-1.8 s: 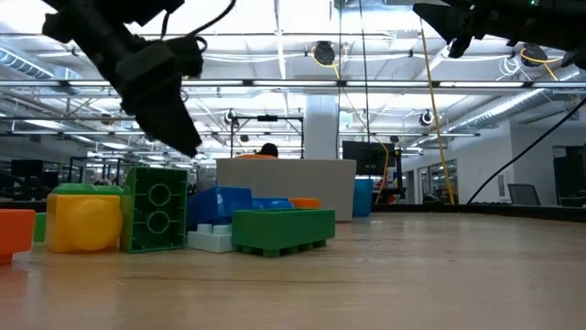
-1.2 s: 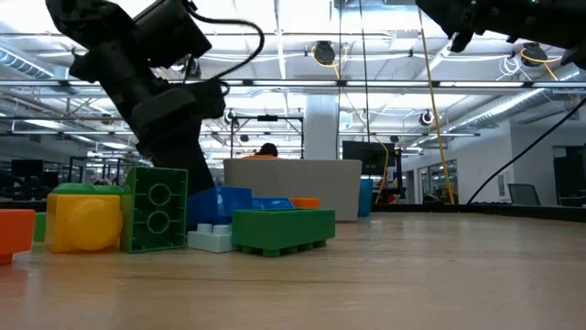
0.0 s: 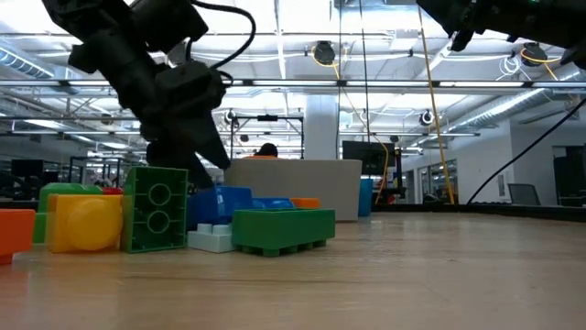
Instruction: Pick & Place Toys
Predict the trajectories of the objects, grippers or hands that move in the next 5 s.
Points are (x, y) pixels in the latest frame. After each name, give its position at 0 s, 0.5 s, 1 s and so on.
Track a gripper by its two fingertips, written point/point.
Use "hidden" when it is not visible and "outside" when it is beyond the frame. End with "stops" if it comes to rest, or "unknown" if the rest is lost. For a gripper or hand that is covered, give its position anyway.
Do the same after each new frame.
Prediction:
robot's left gripper: (215, 187)/(230, 166) (224, 190)/(235, 174) (222, 189)/(230, 183) (222, 194)/(229, 193) (183, 211)/(194, 211) (171, 173)/(186, 160) (149, 205)/(154, 216) (146, 216)/(159, 227) (138, 218)/(151, 227) (118, 224)/(134, 231) (118, 227)/(124, 231)

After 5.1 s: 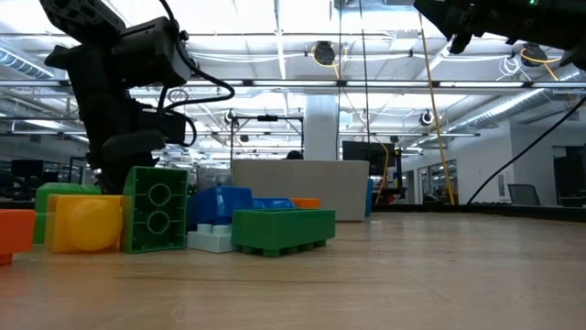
small green block: hidden (202, 130) (232, 140) hidden hidden hidden hidden hidden hidden hidden hidden
robot's left gripper: (122, 224)/(127, 227) (215, 138)/(227, 136) (240, 144)/(255, 142) (253, 142)/(273, 130) (242, 128)/(254, 106) (175, 180)/(197, 172) (161, 227)/(181, 228) (201, 168)/(211, 165) (232, 130)/(244, 130) (237, 162)/(254, 161) (233, 147)/(256, 137)
robot's right gripper: outside/(418, 3) outside/(417, 4) outside/(416, 5) outside/(415, 7) outside/(414, 10) outside/(412, 12) outside/(411, 13) outside/(411, 13) outside/(410, 15) outside/(410, 15) outside/(412, 11)

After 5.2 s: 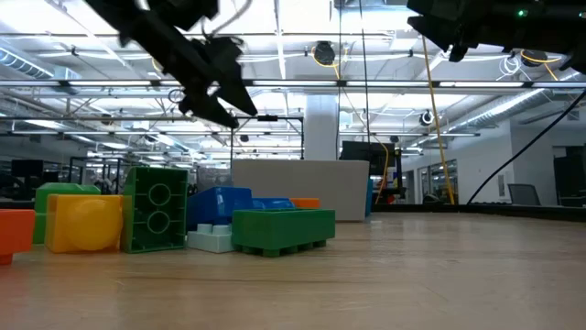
orange block: (300, 212) (300, 212) (300, 212) (300, 212) (300, 212) (331, 213) (383, 214) (383, 199) (370, 161) (357, 124) (329, 73)
robot's left gripper: (238, 126)/(256, 114) (224, 49)/(224, 18) (231, 46)/(231, 16) (241, 51)/(241, 23) (241, 51)/(242, 23) (241, 51)/(241, 23) (241, 51)/(242, 23) (241, 50)/(242, 23) (240, 52)/(242, 20) (251, 61)/(259, 25) (301, 72)/(312, 32)
robot's right gripper: (412, 5)/(411, 19) (411, 9)/(409, 24) (407, 2)/(401, 21) (351, 31)/(337, 62) (312, 169)/(303, 168) (375, 186)/(356, 197) (382, 177)/(380, 176) (381, 218)/(383, 211) (384, 213)/(382, 209) (359, 128)/(357, 128) (329, 73)/(330, 67)

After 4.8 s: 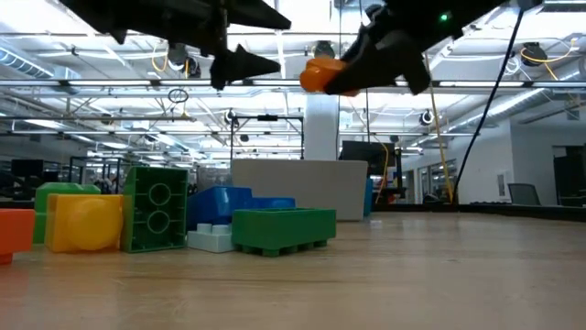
orange block: (331, 77) (326, 66) (323, 66) (281, 97) (238, 146) (227, 178) (225, 188) stops
robot's left gripper: (283, 66)/(290, 26) (320, 73)/(331, 31) (324, 72)/(331, 49) (287, 90)/(294, 82) (230, 153)/(239, 151) (231, 152)/(253, 145) (243, 65)/(248, 46) outside outside (240, 44)/(228, 8) (260, 151)/(259, 137)
robot's right gripper: (333, 83)/(333, 77) (329, 73)/(330, 67) (327, 68)/(328, 62) (351, 76)/(352, 70) (359, 63)/(357, 61) (359, 67)/(358, 65) (359, 66)/(358, 65) (359, 66)/(358, 66) (369, 76)/(362, 76) (389, 80)/(379, 83) (383, 72)/(374, 75)

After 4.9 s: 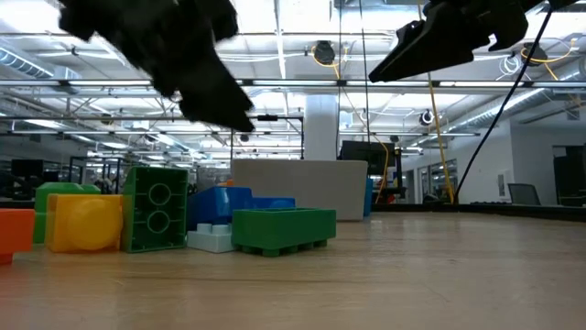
small blue block: (269, 213) (269, 213) (269, 210) (256, 186) (242, 162) (229, 171) (223, 183) stops
dark blue brick: (220, 208) (220, 208) (220, 208) (220, 208) (220, 208) (220, 208) (220, 208) (220, 208) (218, 208) (210, 207) (201, 206)
dark green long brick: (284, 231) (284, 231) (284, 231) (284, 231) (284, 231) (284, 231) (284, 231) (284, 231) (281, 226) (269, 204) (261, 204)
robot's left gripper: (254, 129)/(252, 108) (265, 204)/(264, 195) (255, 219)/(255, 215) (268, 126)/(271, 117) (232, 88)/(244, 83) (226, 144)/(244, 140) (235, 112)/(254, 87) (211, 49)/(224, 19) (214, 61)/(232, 37) (224, 72)/(244, 49) (225, 72)/(245, 49)
robot's right gripper: (383, 72)/(374, 75) (383, 72)/(374, 75) (383, 72)/(374, 75) (383, 71)/(374, 74) (381, 68)/(372, 71) (380, 67)/(372, 70) (380, 67)/(372, 70) (366, 37)/(352, 51) (325, 146)/(290, 150) (311, 187)/(280, 196) (287, 195)/(275, 196)

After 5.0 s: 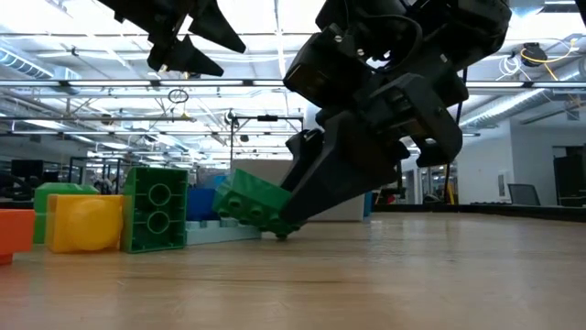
dark green long brick: (261, 204) (266, 205) (297, 146) (315, 110) (320, 94) (322, 82) (319, 89) (308, 99) (298, 98) stops
robot's left gripper: (225, 72)/(245, 49) (225, 72)/(245, 49) (225, 73)/(247, 44) (232, 88)/(257, 60) (292, 95)/(313, 57) (303, 98)/(322, 57) (310, 86)/(317, 70) (304, 103)/(310, 92) (295, 87)/(299, 79) (296, 84)/(301, 75) (288, 95)/(294, 88)
robot's right gripper: (287, 195)/(275, 196) (287, 193)/(282, 193) (325, 124)/(319, 124) (330, 110)/(329, 105) (345, 102)/(346, 96) (332, 84)/(334, 78) (332, 88)/(333, 81) (324, 103)/(326, 97) (320, 103)/(322, 98) (320, 101)/(326, 88) (336, 50)/(344, 33)

